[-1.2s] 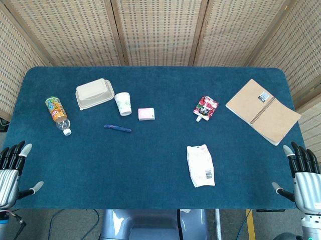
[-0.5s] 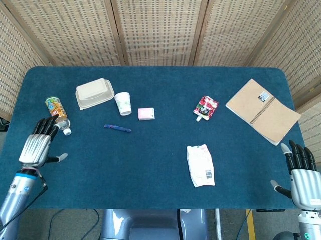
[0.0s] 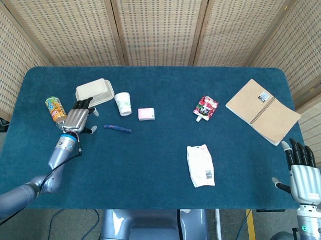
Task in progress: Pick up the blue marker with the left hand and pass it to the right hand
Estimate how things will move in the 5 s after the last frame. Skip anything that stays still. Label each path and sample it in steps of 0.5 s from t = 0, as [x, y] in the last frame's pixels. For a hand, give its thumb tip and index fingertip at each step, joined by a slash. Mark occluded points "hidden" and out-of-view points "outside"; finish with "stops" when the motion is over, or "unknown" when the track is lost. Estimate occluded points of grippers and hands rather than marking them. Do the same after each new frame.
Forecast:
blue marker: [118, 128] [118, 128] [118, 128] [118, 128] [118, 129] [119, 127] [128, 130] [148, 138] [166, 140] [182, 143] [182, 143]
left robot hand: [96, 127]/[97, 115] [105, 128]/[106, 119] [110, 128]/[111, 123] [110, 129]/[111, 124] [111, 129]/[111, 124] [111, 127]/[112, 122] [121, 130]/[123, 126] [141, 138]/[144, 134] [160, 140]/[163, 136] [175, 142]/[178, 139] [176, 142]/[178, 139]
right robot hand: [273, 179]/[282, 142] [273, 178]/[282, 142] [273, 178]/[283, 142] [273, 178]/[283, 142] [273, 179]/[282, 142] [270, 179]/[279, 142] [255, 174]/[260, 138] [228, 164]/[225, 133] [203, 156]/[198, 136] [188, 155]/[184, 139] [189, 149]/[186, 139]

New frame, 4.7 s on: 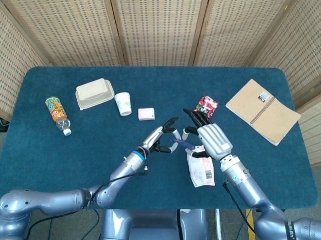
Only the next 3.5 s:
blue marker: [183, 143] [182, 142] [182, 143] [183, 143] [185, 142] [193, 136] [204, 143] [214, 149]
left robot hand: [177, 143]/[180, 140] [175, 142]/[178, 138] [175, 142]/[178, 138] [176, 142]/[178, 138] [175, 142]/[177, 138] [160, 133]/[162, 130] [125, 131]/[127, 128] [89, 128]/[91, 125]
right robot hand: [187, 149]/[184, 139] [190, 149]/[187, 139] [189, 149]/[187, 142] [189, 149]/[188, 143] [192, 145]/[190, 141] [206, 140]/[203, 136] [214, 145]/[212, 141] [223, 150]/[220, 146]

